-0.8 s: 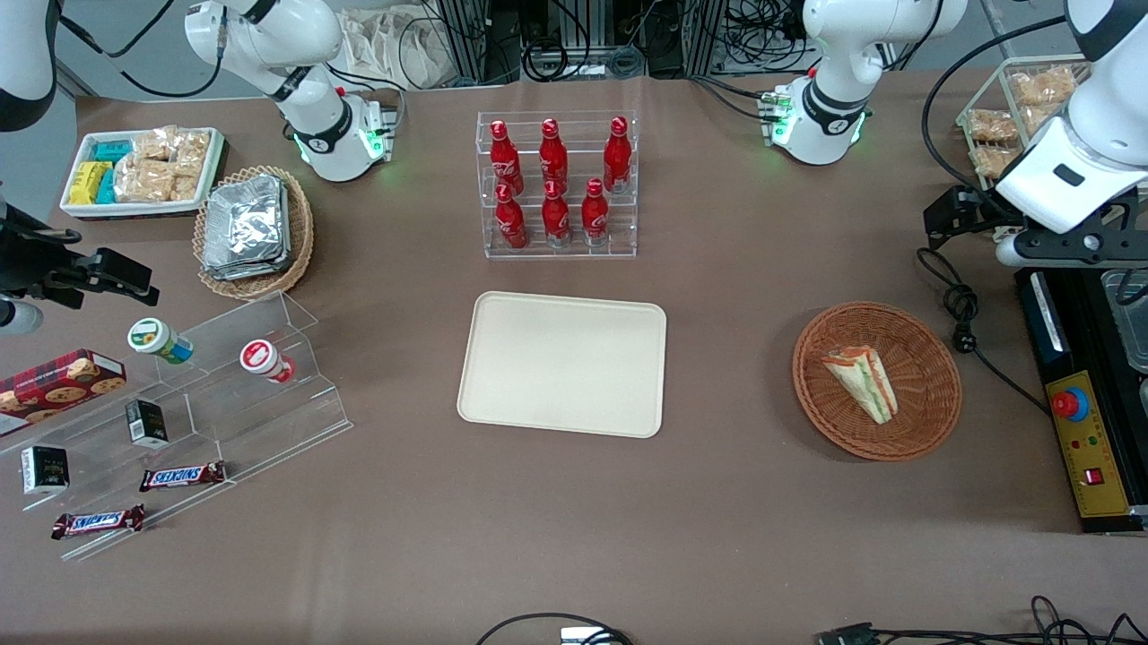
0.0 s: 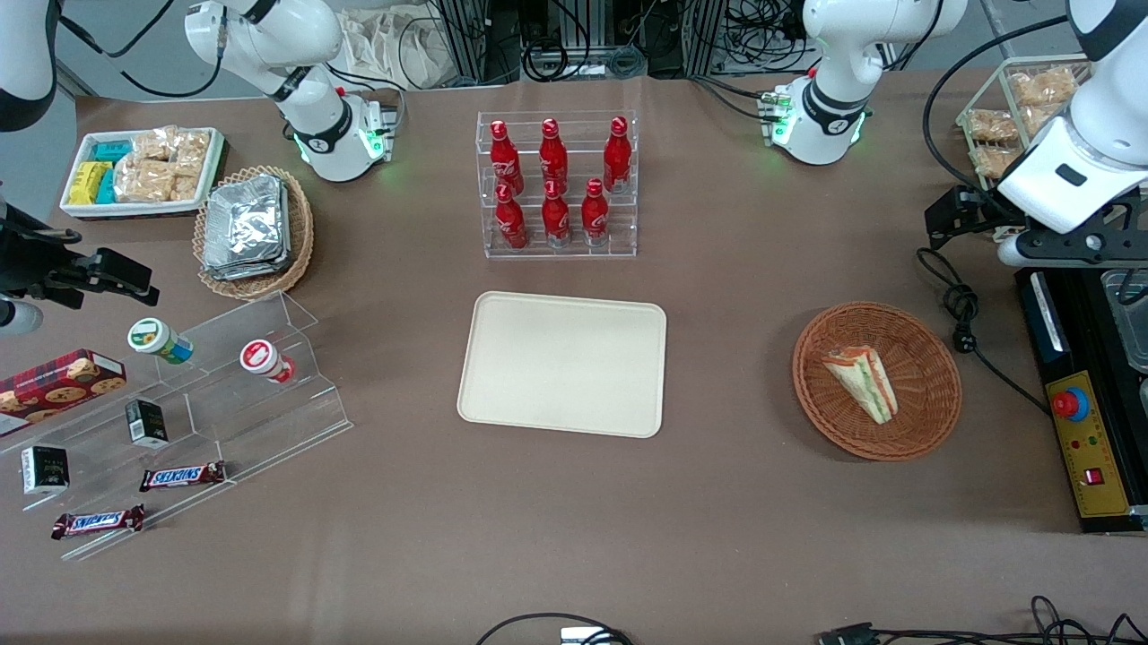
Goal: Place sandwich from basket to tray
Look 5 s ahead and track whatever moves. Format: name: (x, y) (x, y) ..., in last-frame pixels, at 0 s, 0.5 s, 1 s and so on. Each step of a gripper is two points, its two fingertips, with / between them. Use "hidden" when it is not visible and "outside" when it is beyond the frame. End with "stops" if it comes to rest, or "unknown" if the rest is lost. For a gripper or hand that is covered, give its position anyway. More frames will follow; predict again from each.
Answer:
wrapped triangular sandwich: (863, 382) (863, 382) (863, 382) (863, 382) (863, 382) (863, 382) (863, 382) (863, 381) (861, 369) (823, 344) (761, 330)
gripper: (935, 244)/(1013, 244) (931, 257)/(1005, 251) (899, 315)/(961, 297) (886, 371)/(938, 350) (871, 385)/(917, 364) (857, 391)/(899, 368) (847, 391)/(888, 368) (848, 383)/(867, 372) (863, 370)/(878, 362) (818, 342)/(837, 336) (719, 331)/(739, 330)

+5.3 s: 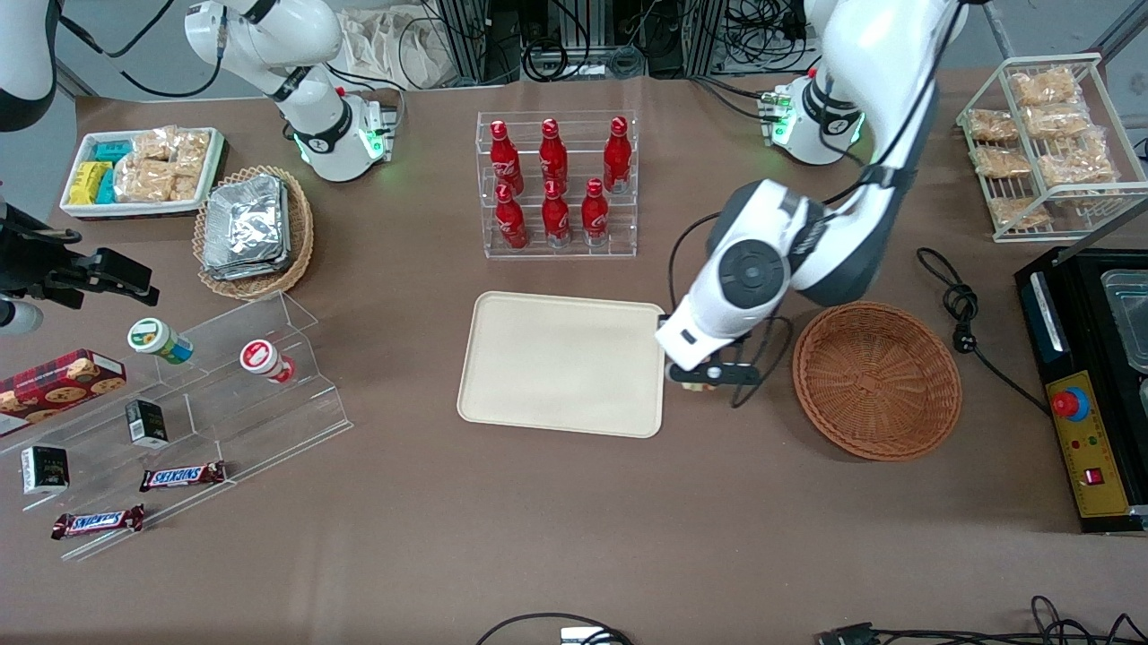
gripper: (683, 338)/(703, 339) (631, 343)/(650, 345) (611, 343)/(645, 348) (628, 348)/(680, 351) (746, 321)/(812, 319) (903, 267)/(979, 266) (895, 250)/(968, 249) (899, 245)/(971, 243) (934, 254)/(1008, 251) (963, 257)/(1039, 257) (954, 255)/(1031, 258)

